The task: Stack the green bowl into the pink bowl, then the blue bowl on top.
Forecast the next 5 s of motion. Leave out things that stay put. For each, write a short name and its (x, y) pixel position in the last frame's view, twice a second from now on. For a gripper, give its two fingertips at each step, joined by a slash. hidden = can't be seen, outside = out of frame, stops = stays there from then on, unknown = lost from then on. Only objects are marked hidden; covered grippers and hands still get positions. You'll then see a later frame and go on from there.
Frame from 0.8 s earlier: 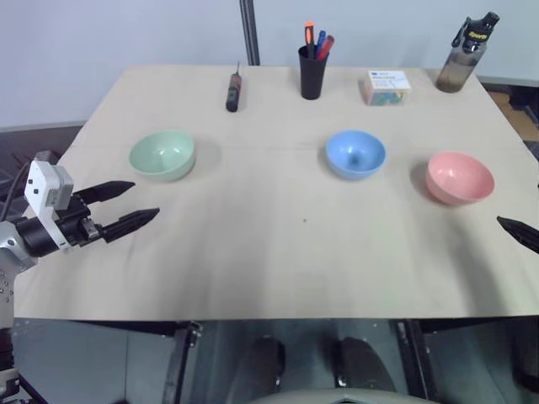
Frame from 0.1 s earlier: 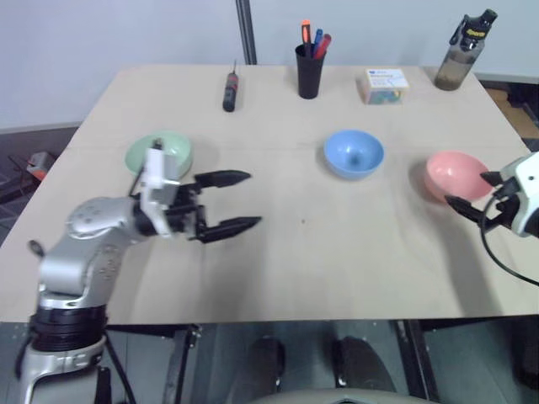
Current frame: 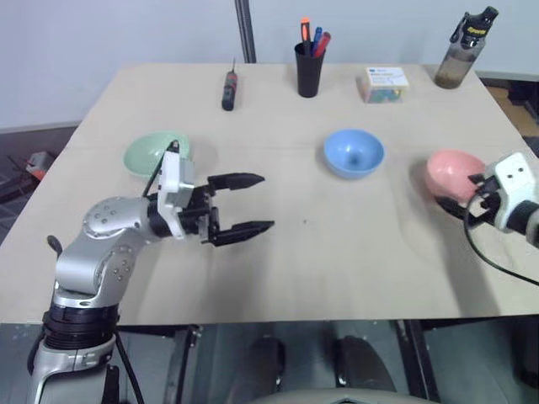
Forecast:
green bowl: (158, 154) (158, 154) (158, 154) (158, 154) (158, 154) (173, 148) (261, 159) (315, 182) (317, 192) stops
pink bowl: (458, 178) (431, 181) (377, 189) (321, 197) stops
blue bowl: (355, 152) (355, 152) (355, 152) (355, 152) (355, 152) (355, 152) (355, 152) (355, 152) (352, 150) (359, 142) (363, 126)
left gripper: (265, 178)/(275, 223) (265, 174)/(279, 217) (261, 168)/(278, 208) (214, 155)/(238, 185) (157, 150)/(180, 169) (176, 158)/(188, 173) (265, 177)/(268, 190) (292, 173)/(296, 193) (254, 170)/(268, 200) (242, 173)/(261, 207) (242, 167)/(262, 201)
right gripper: (435, 198)/(467, 177) (408, 202)/(427, 190) (357, 217)/(366, 206) (302, 225)/(313, 198) (300, 205)/(320, 165) (308, 195)/(331, 155) (358, 199)/(388, 164) (379, 199)/(407, 164) (361, 191)/(374, 158) (354, 177)/(358, 161) (352, 161)/(355, 154)

